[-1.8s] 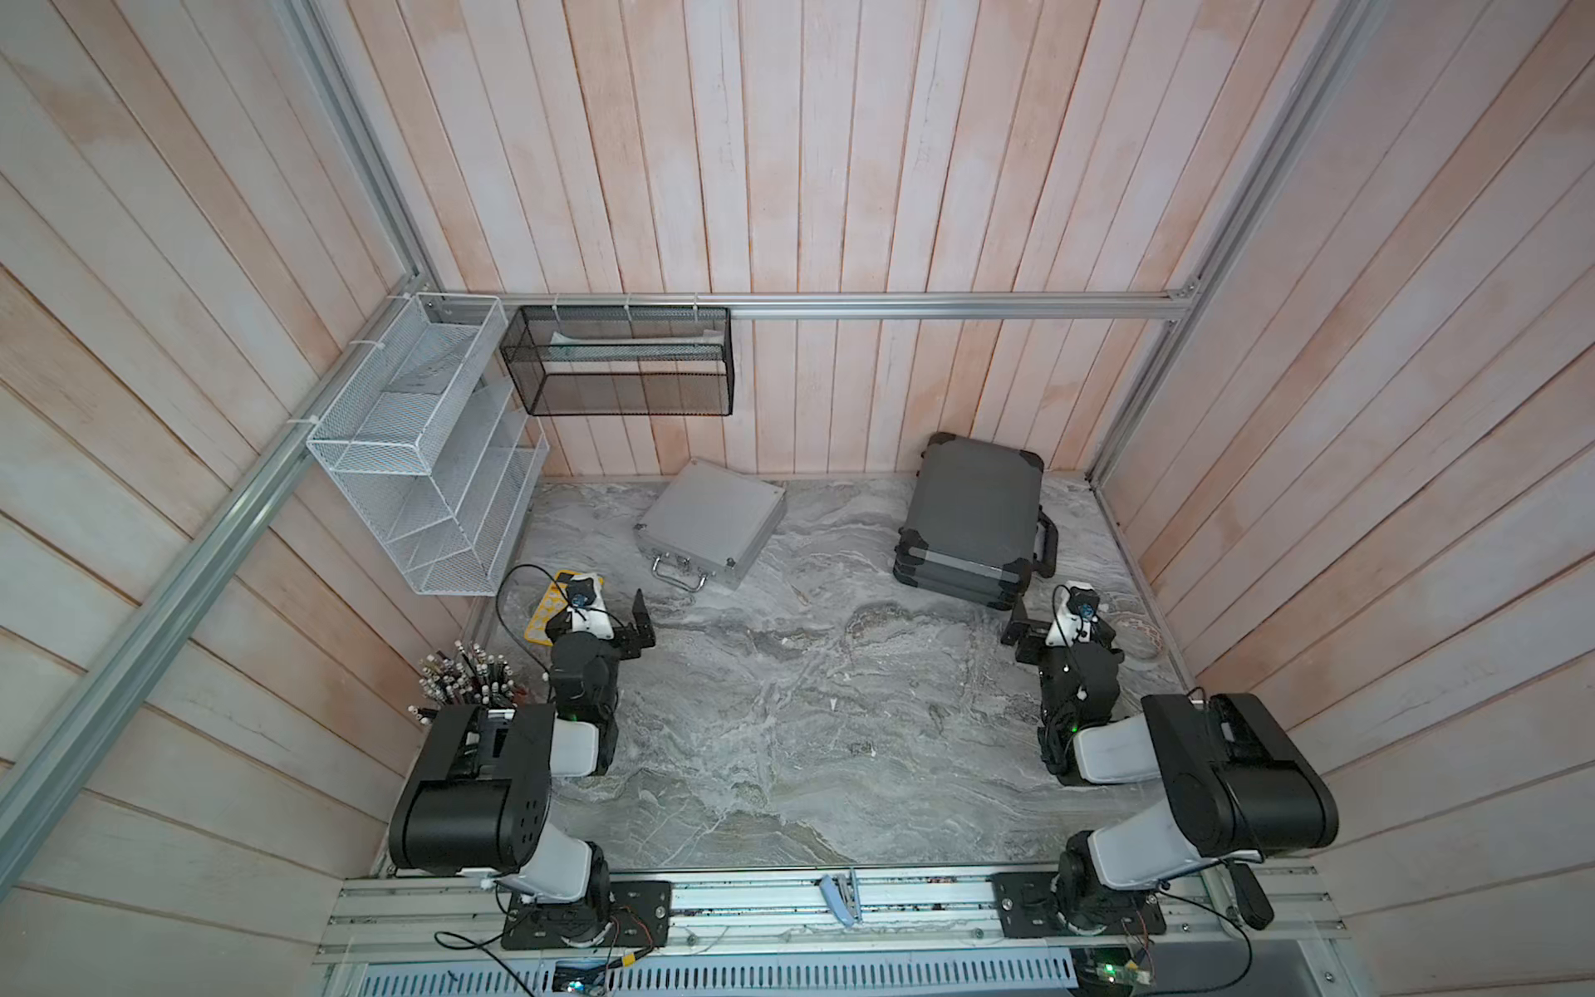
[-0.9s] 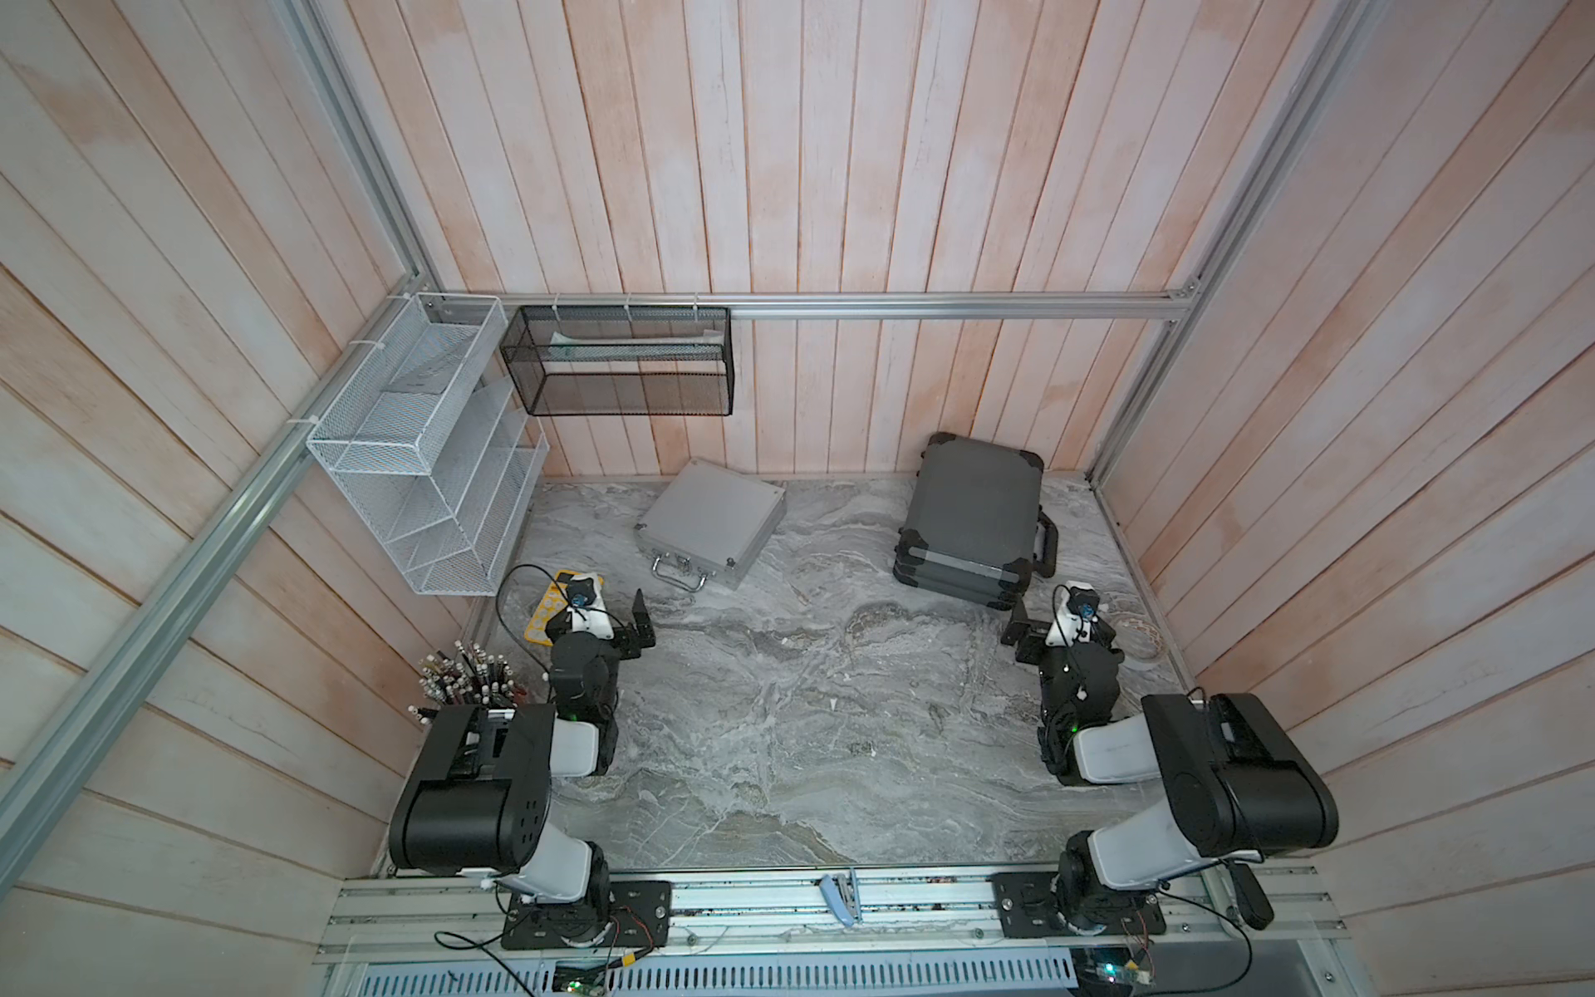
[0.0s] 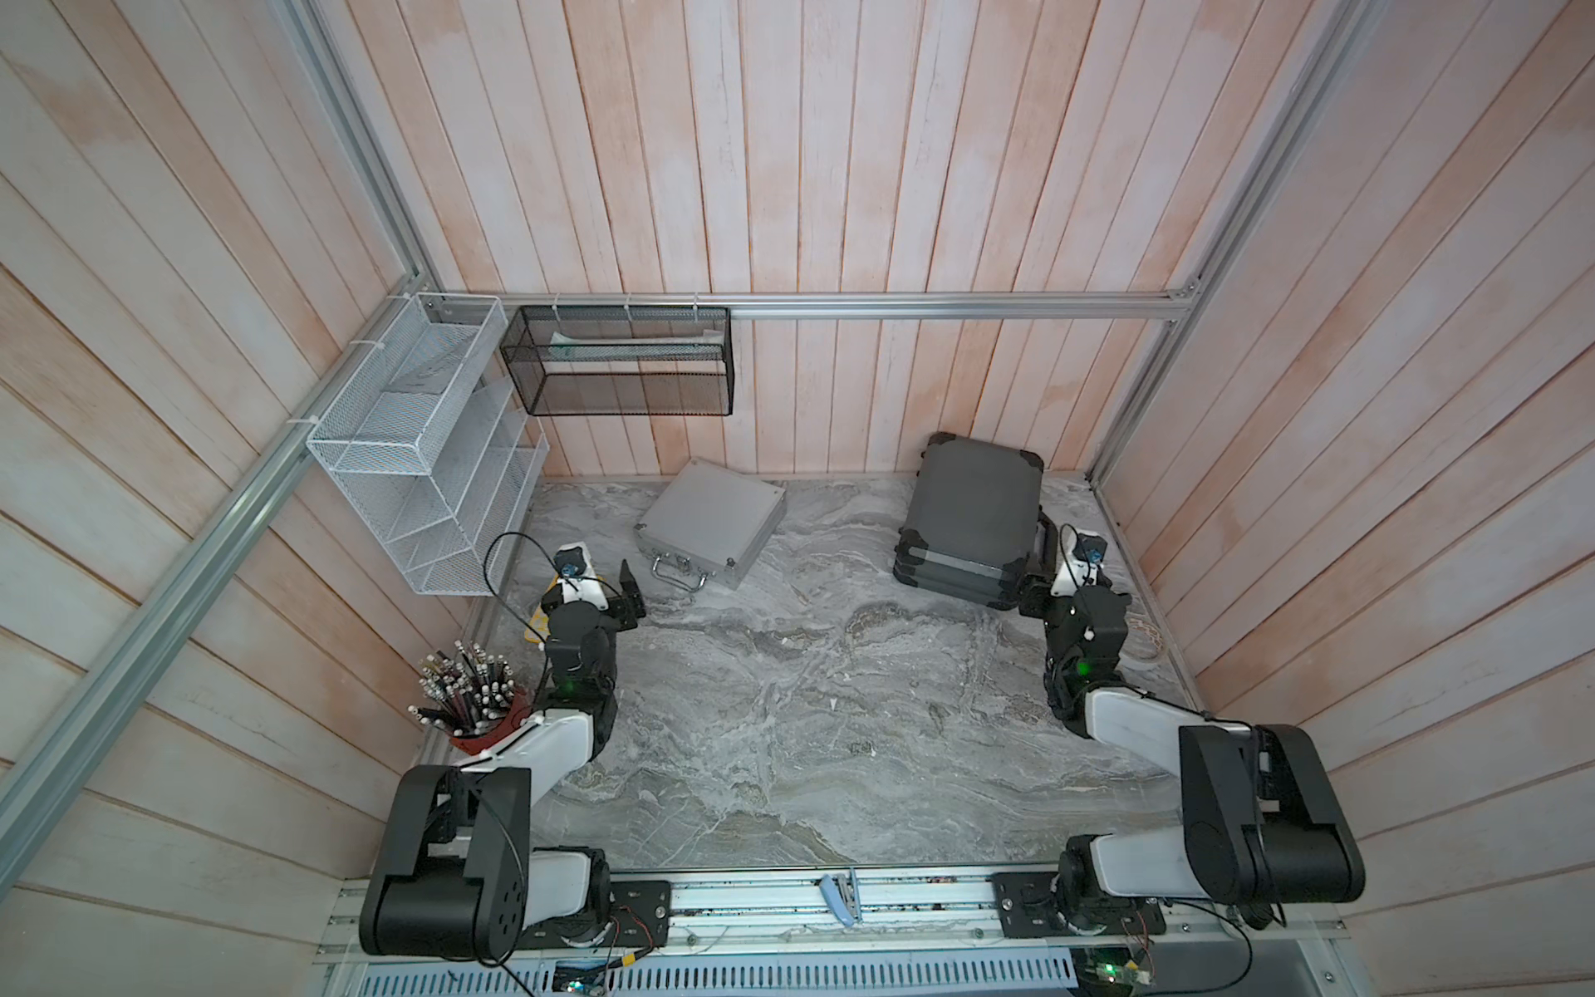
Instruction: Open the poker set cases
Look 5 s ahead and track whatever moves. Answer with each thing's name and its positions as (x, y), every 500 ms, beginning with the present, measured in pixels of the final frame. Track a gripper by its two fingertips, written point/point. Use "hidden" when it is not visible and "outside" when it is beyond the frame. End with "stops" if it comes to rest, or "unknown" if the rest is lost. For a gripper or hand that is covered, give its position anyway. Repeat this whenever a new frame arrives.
large dark gray poker case: (972, 518) (972, 518) (972, 518) (972, 518) (942, 517) (919, 516) (917, 516) (917, 516) (914, 519) (908, 534) (907, 560)
robot's left gripper: (571, 575)/(623, 564) (697, 566)/(748, 566) (756, 578)/(806, 584) (756, 579)/(805, 586) (737, 580)/(785, 579) (737, 576)/(784, 574) (776, 556)/(824, 549) (801, 545)/(848, 535) (806, 530)/(849, 515) stops
robot's right gripper: (1032, 554)/(1077, 561) (1034, 492)/(1071, 498) (1014, 519)/(1042, 528) (1003, 530)/(1028, 542) (968, 544)/(992, 559) (922, 556)/(945, 571) (1004, 489)/(1031, 501) (998, 470)/(1020, 476) (983, 480)/(998, 479) (979, 505)/(992, 501) (983, 553)/(1000, 550)

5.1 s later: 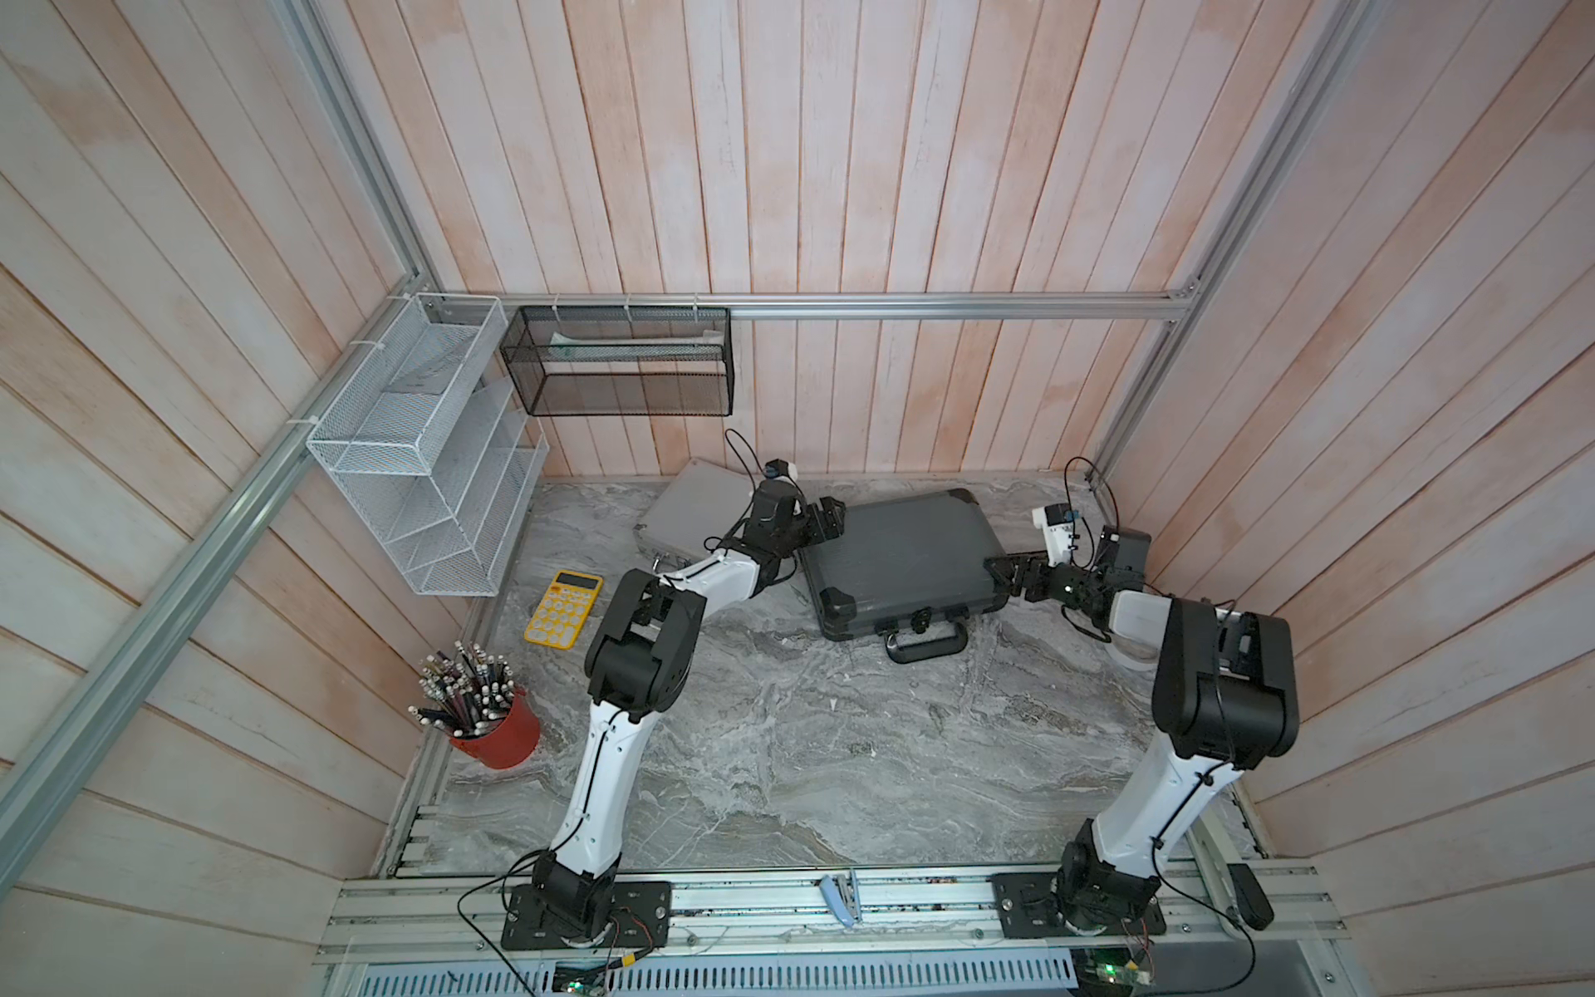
robot's left gripper: (804, 519)/(846, 508) (813, 526)/(856, 518) (793, 514)/(842, 508) (787, 586)/(839, 591) (808, 591)/(860, 616) (806, 600)/(857, 632) (816, 605)/(862, 644) (870, 636)/(896, 694) (910, 659)/(916, 706) (908, 660)/(910, 684) (914, 662)/(914, 677)
robot's right gripper: (984, 563)/(1001, 561) (995, 585)/(1017, 591) (1019, 568)/(1045, 578) (984, 626)/(1012, 635) (955, 669)/(983, 679) (940, 665)/(965, 675) (950, 659)/(964, 666) (958, 656)/(965, 661) stops

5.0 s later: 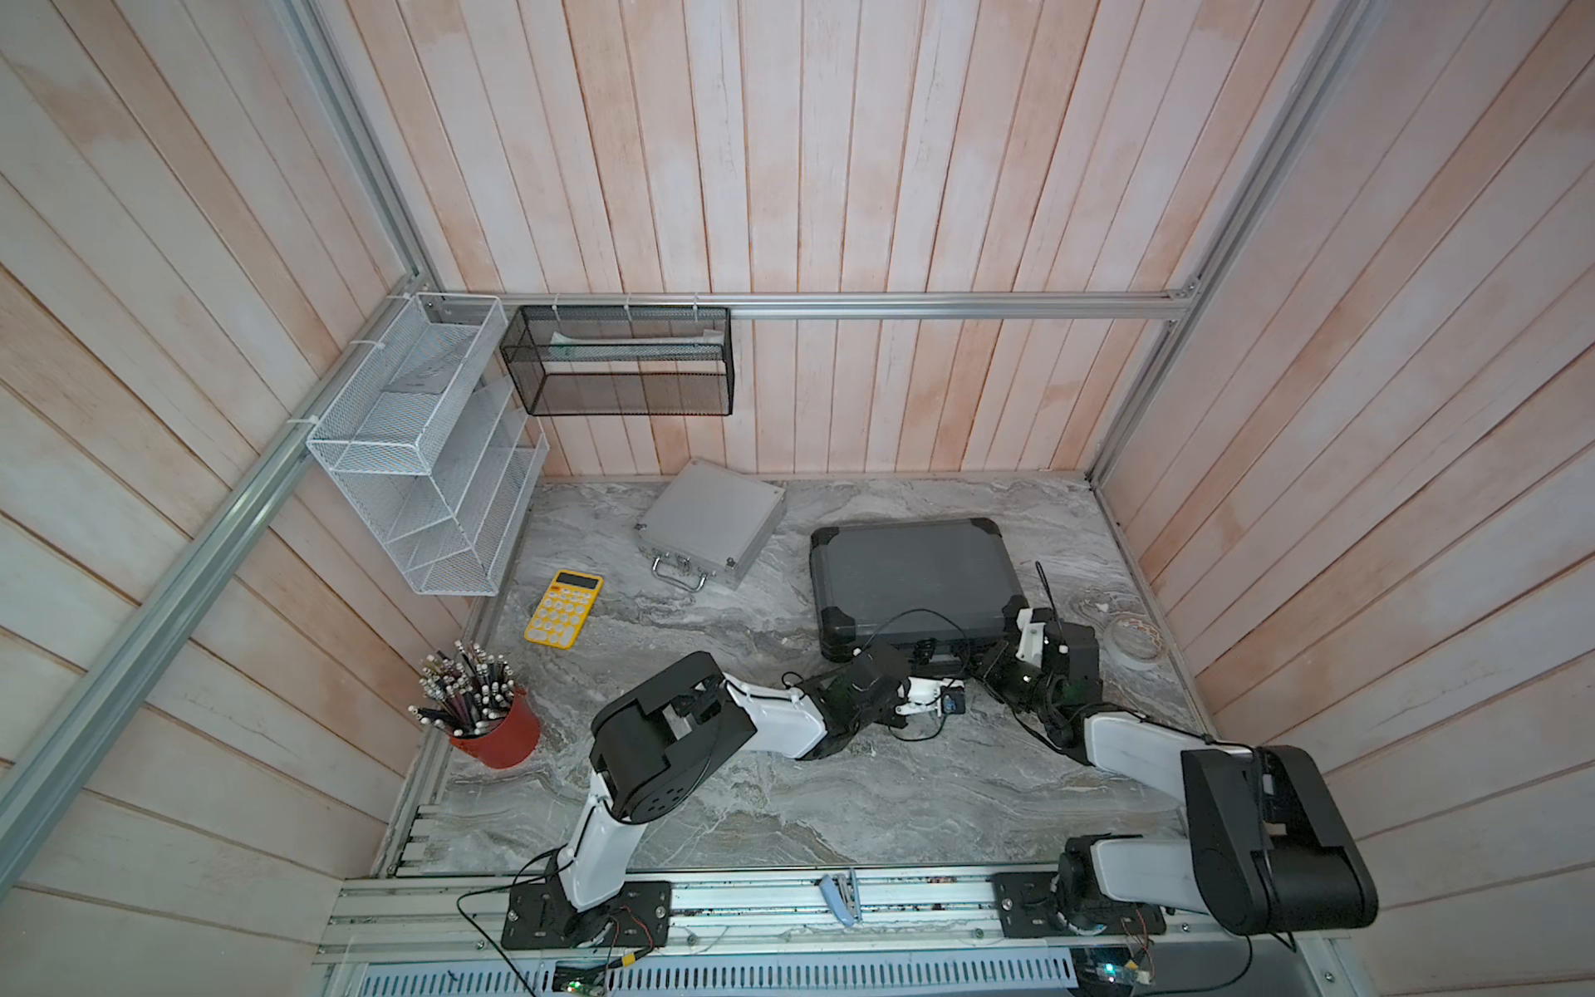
robot's left gripper: (913, 662)/(914, 677) (920, 653)/(920, 662) (920, 648)/(922, 658) (921, 642)/(923, 651) (935, 613)/(938, 622) (939, 606)/(942, 615) stops
robot's right gripper: (962, 652)/(969, 659) (998, 631)/(1014, 647) (1000, 654)/(1017, 671) (975, 662)/(989, 677) (967, 639)/(979, 654) (962, 627)/(972, 643) (947, 623)/(955, 639) (946, 614)/(951, 625) stops

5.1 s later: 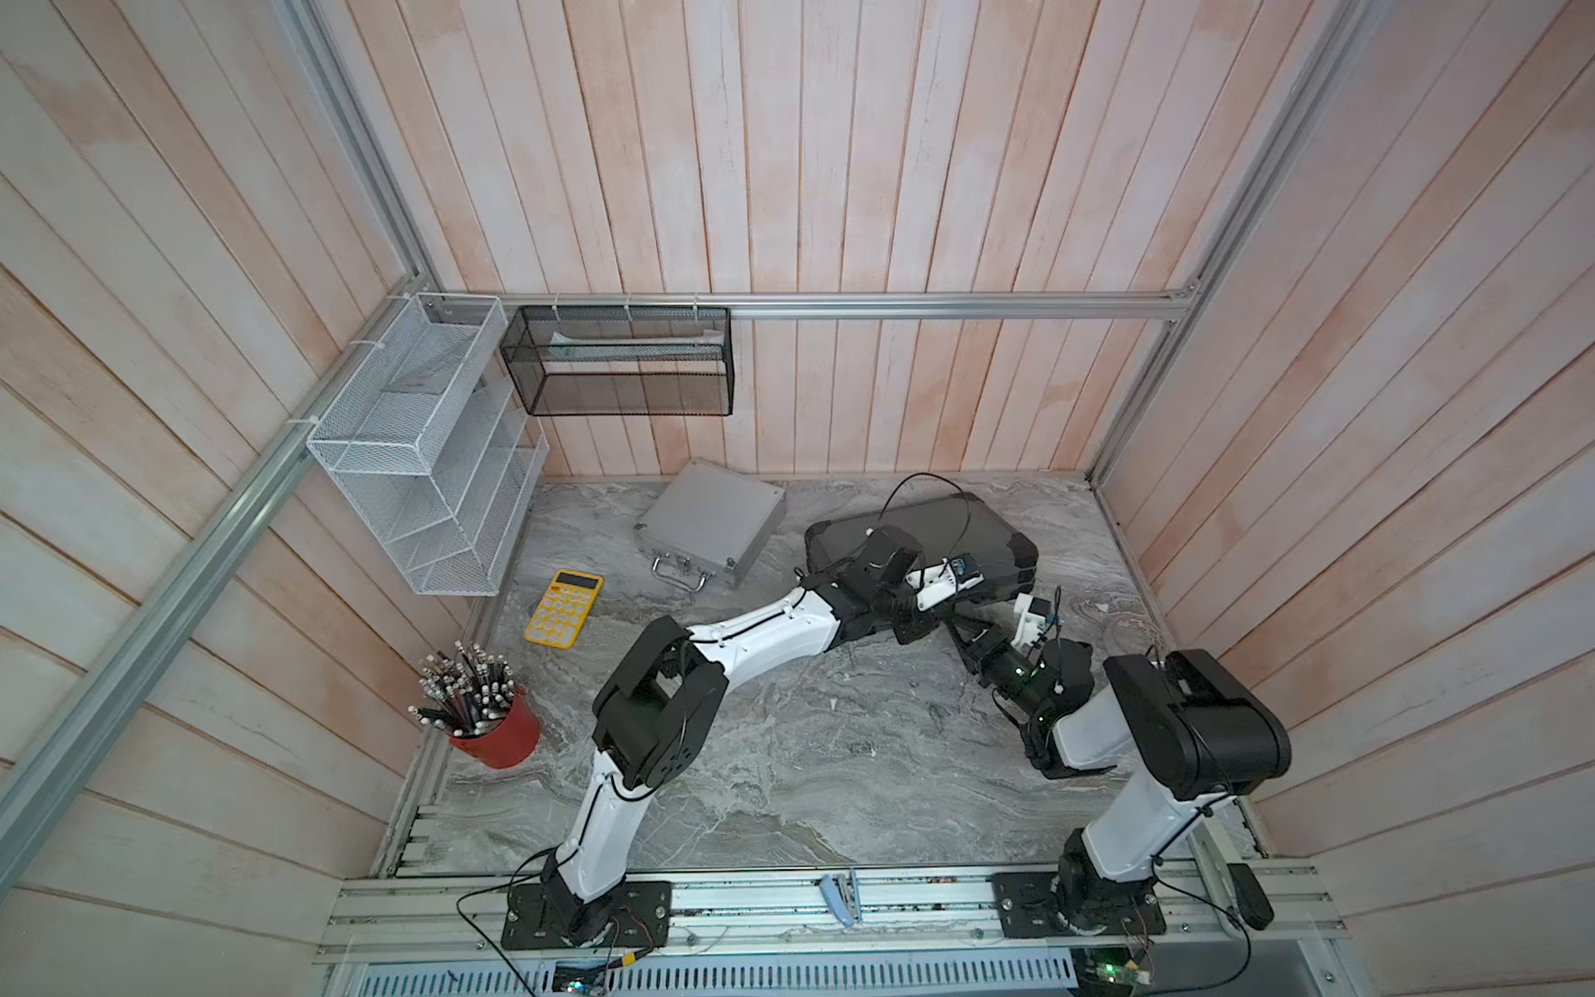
robot's left gripper: (942, 598)/(946, 606) (936, 605)/(940, 614) (928, 614)/(932, 623) (918, 626)/(922, 636) (914, 636)/(918, 646) (914, 639)/(919, 651) (914, 645)/(924, 664) (914, 647)/(924, 667) (914, 650)/(925, 672) (913, 665)/(924, 690) (910, 667)/(922, 693)
robot's right gripper: (947, 615)/(948, 620) (951, 612)/(952, 615) (956, 623)/(958, 627) (992, 636)/(998, 645) (996, 646)/(1004, 656) (984, 642)/(996, 658) (980, 643)/(993, 660) (978, 646)/(991, 663) (977, 648)/(989, 664) stops

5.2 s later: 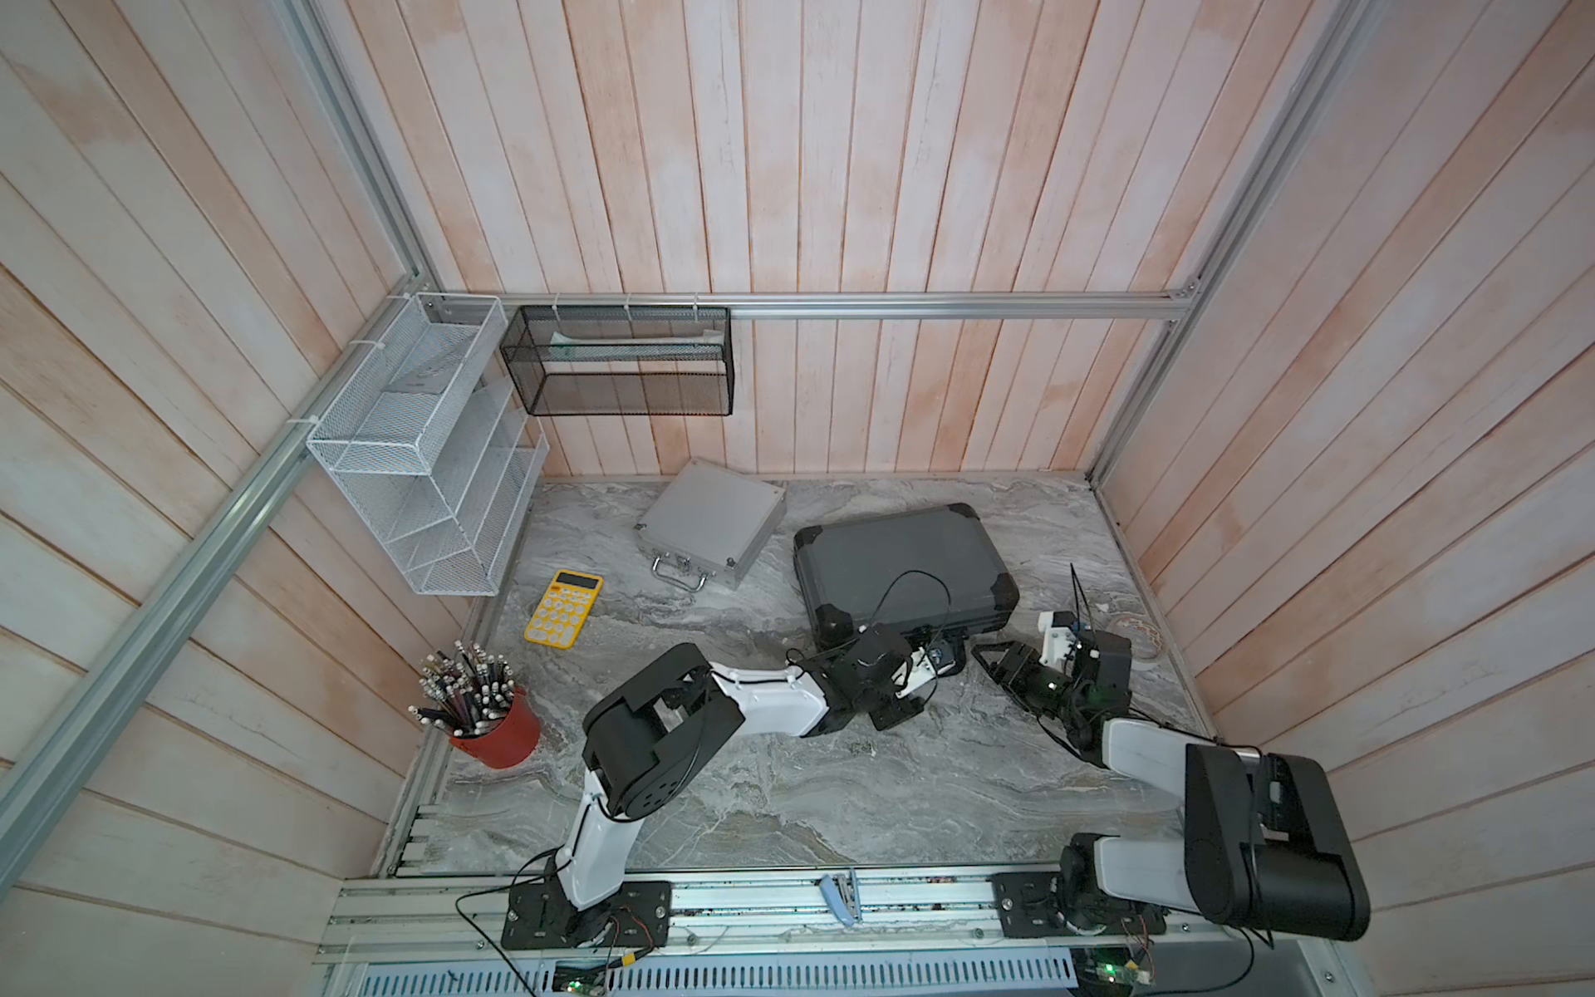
robot's left gripper: (903, 668)/(920, 701) (867, 593)/(902, 621) (775, 570)/(817, 570) (767, 579)/(807, 569) (782, 577)/(819, 565) (800, 565)/(835, 555) (817, 548)/(852, 540) (795, 544)/(834, 542) (858, 562)/(883, 567) stops
robot's right gripper: (976, 650)/(991, 666) (1007, 606)/(1026, 620) (1021, 546)/(1044, 559) (1008, 558)/(1030, 570) (1000, 569)/(1018, 579) (1000, 576)/(1017, 586) (1011, 580)/(1030, 592) (1029, 569)/(1053, 583) (980, 606)/(1007, 611) (940, 630)/(965, 630) (916, 647)/(941, 645)

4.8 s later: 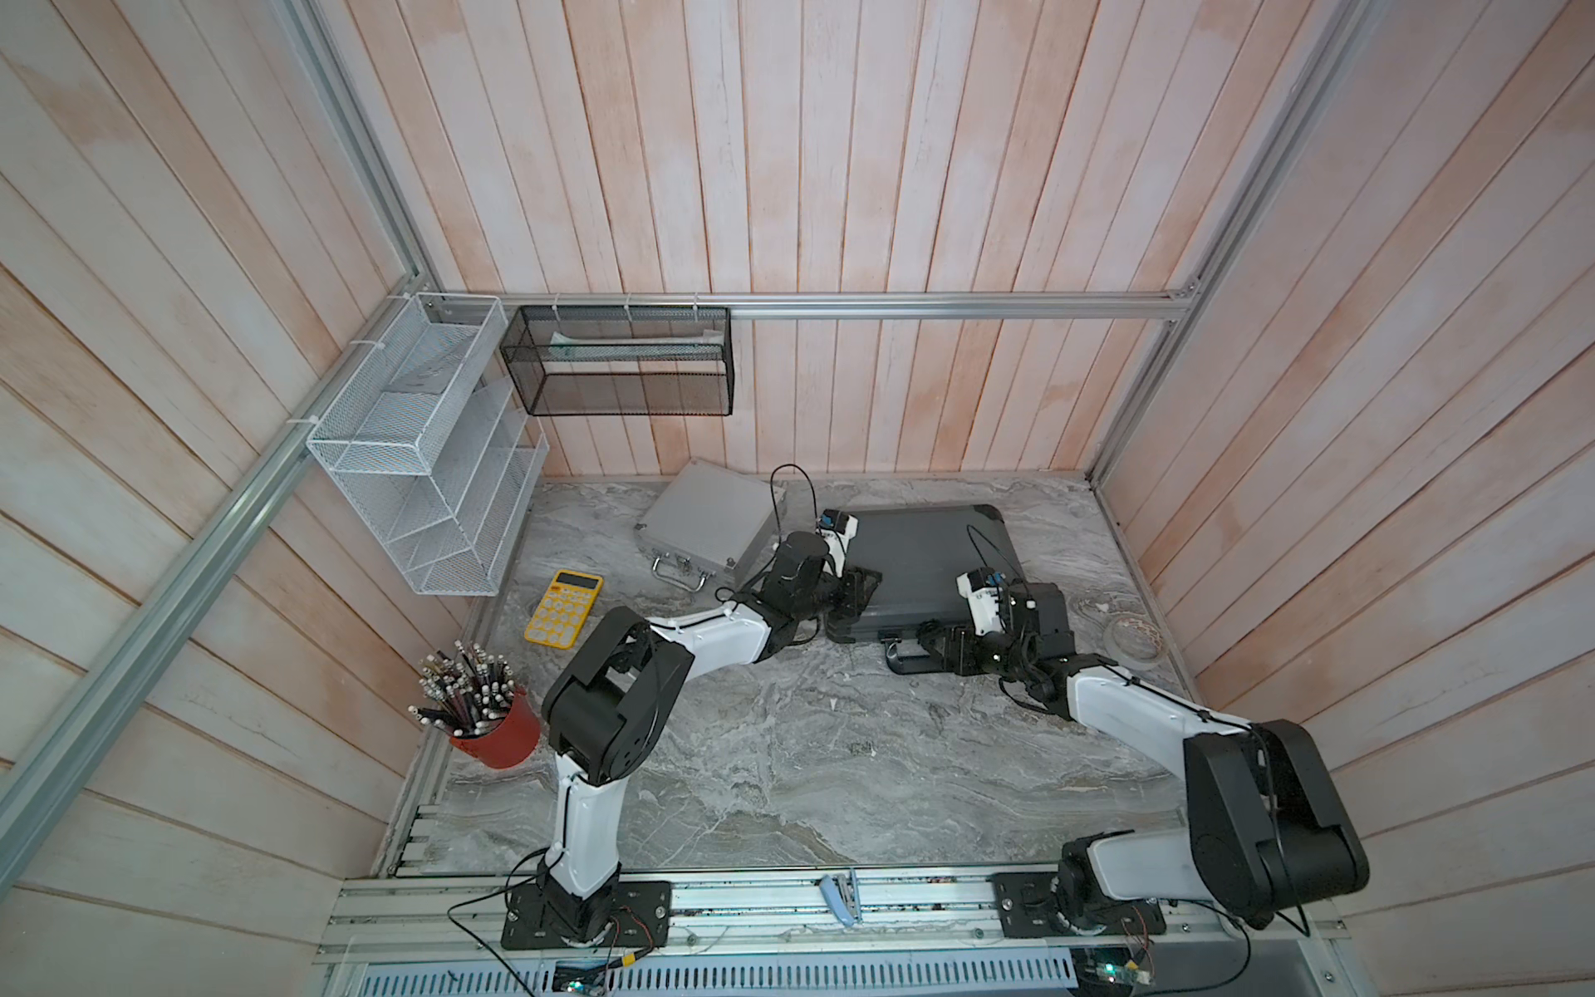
robot's left gripper: (862, 575)/(880, 578) (856, 575)/(872, 578) (858, 572)/(873, 575) (854, 575)/(870, 578) (826, 585)/(843, 588) (790, 615)/(815, 625) (800, 621)/(824, 632) (801, 619)/(825, 630) (803, 615)/(828, 626) (799, 600)/(830, 614) (803, 577)/(838, 595)
robot's right gripper: (924, 639)/(949, 638) (913, 639)/(937, 637) (914, 634)/(935, 631) (926, 633)/(947, 630) (1026, 604)/(1046, 612) (1043, 626)/(1058, 639) (1032, 627)/(1041, 635) (1028, 614)/(1030, 616) (1027, 603)/(1029, 605) (1026, 594)/(1028, 596) (1027, 567)/(1029, 569)

